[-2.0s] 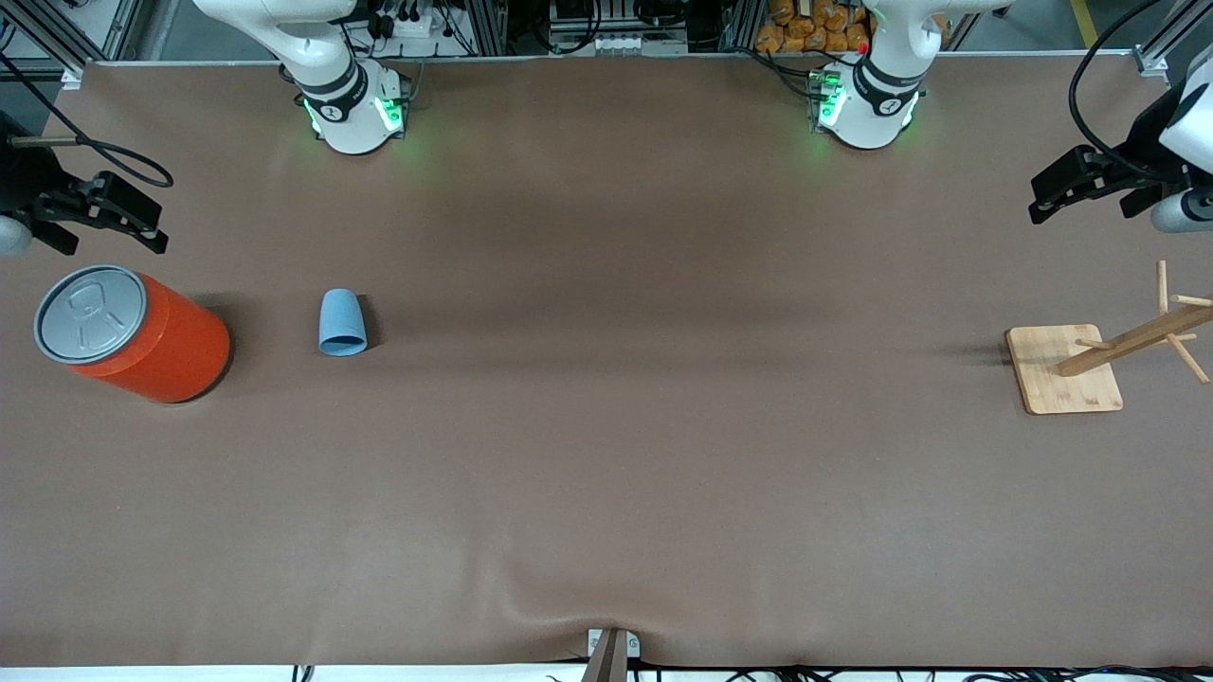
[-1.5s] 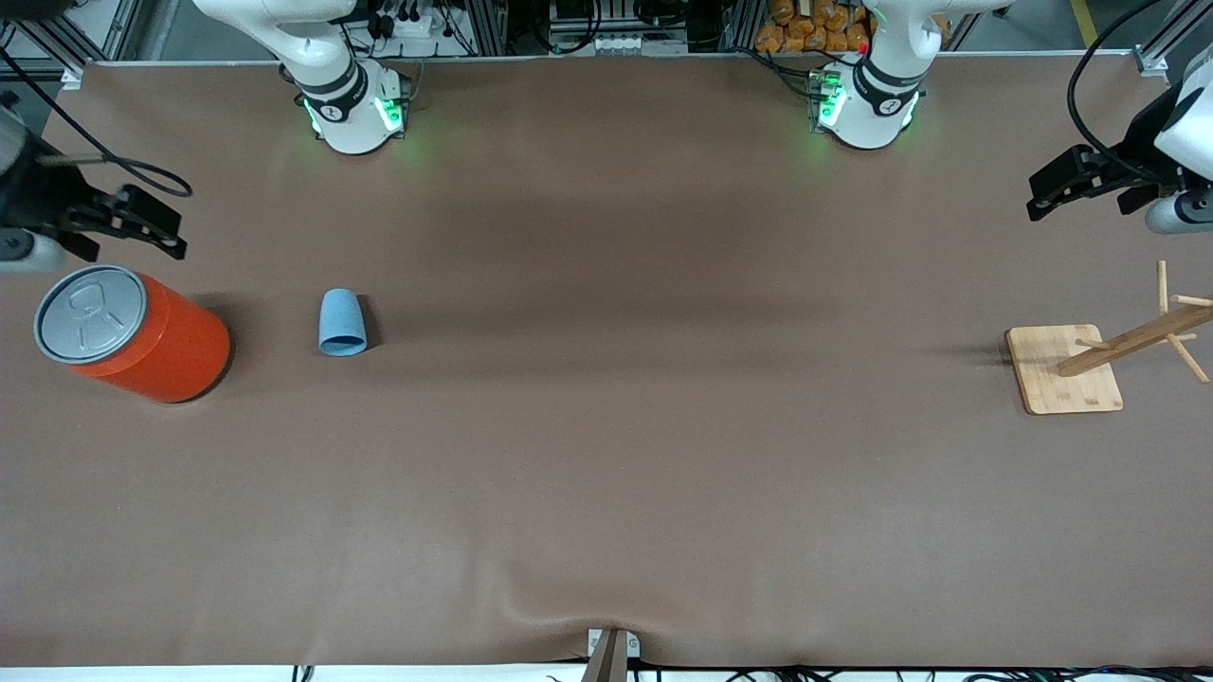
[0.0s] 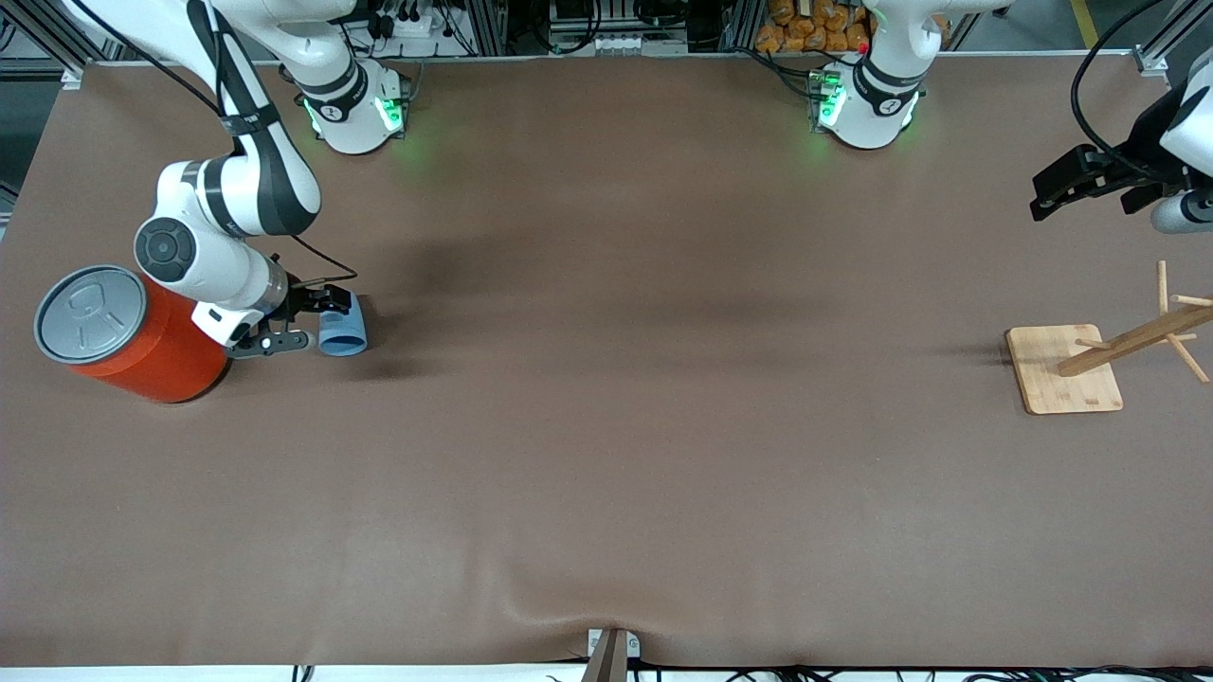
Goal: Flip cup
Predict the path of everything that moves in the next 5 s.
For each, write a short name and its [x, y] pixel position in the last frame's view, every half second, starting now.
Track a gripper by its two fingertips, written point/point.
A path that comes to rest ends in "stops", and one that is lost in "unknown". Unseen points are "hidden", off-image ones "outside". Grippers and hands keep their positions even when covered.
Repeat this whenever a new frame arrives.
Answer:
light blue cup: [341, 322] [342, 324] [342, 333] [356, 352] [442, 368] [591, 368] [615, 358] [635, 349] [656, 339] stops
robot's left gripper: [1036, 214]/[1120, 207] [1038, 214]/[1122, 207] [1039, 213]/[1123, 207] [1051, 213]/[1135, 205] [1052, 212]/[1136, 204] [1057, 214]/[1141, 205] [1065, 214]/[1148, 204] [1086, 216]/[1169, 203] [981, 254]/[1038, 238] [897, 292]/[942, 275] [849, 312]/[889, 293]
robot's right gripper: [292, 316]/[342, 309] [302, 316]/[350, 306] [317, 327]/[358, 318] [318, 350]/[358, 337] [415, 382]/[453, 353] [582, 383]/[600, 343] [644, 353]/[646, 315] [652, 356]/[654, 321] stops

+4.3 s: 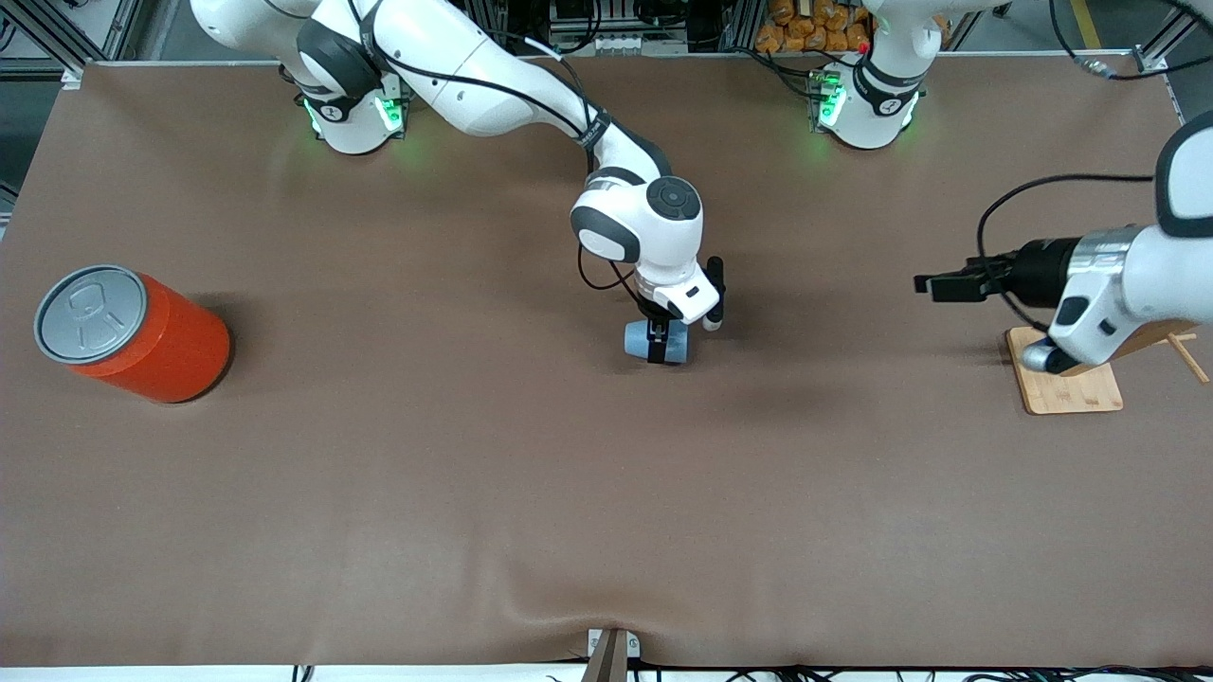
light blue cup: [656, 341] [656, 341] [656, 341] [656, 341] [656, 341] [656, 341] [655, 342] [653, 342] [667, 347] [772, 373] [876, 399]
robot's left gripper: [918, 283]/[967, 265] [868, 302]/[909, 284] [814, 321]/[855, 304] [791, 354]/[829, 339] [720, 370]/[751, 356] [693, 358]/[717, 351] [677, 342]/[698, 340] [665, 341]/[680, 341] [665, 347]/[666, 347] [768, 378]/[770, 378] [908, 402]/[911, 401]
robot's right gripper: [654, 361]/[656, 319] [655, 362]/[658, 319] [652, 360]/[656, 316] [586, 388]/[610, 338] [334, 444]/[394, 397] [160, 399]/[236, 365] [88, 302]/[167, 301] [82, 268]/[159, 272] [54, 247]/[135, 252] [39, 231]/[120, 236] [39, 224]/[117, 230]

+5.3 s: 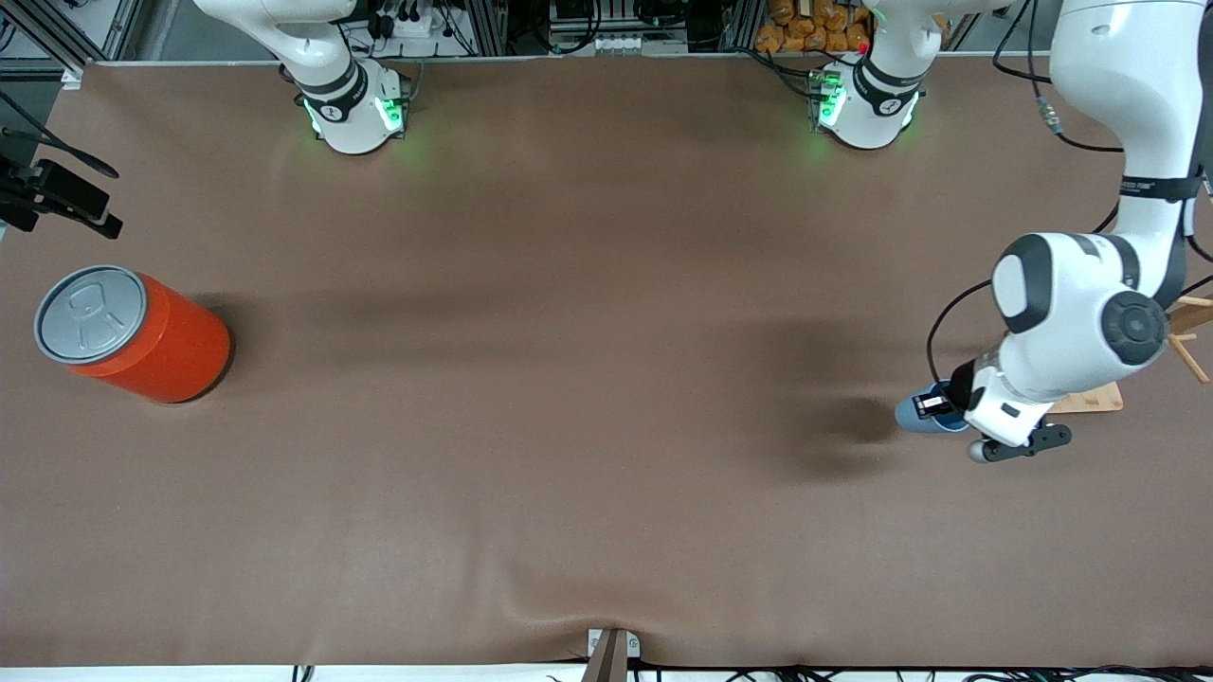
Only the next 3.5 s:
light blue cup: [931, 413] [893, 413] stops
robot's left gripper: [919, 414]/[922, 414] [875, 414]/[881, 412] [889, 434]/[931, 421] [951, 388]/[1017, 376] [997, 279]/[1077, 274] [1007, 225]/[1087, 222] [1021, 210]/[1102, 209] [1021, 208]/[1103, 207]

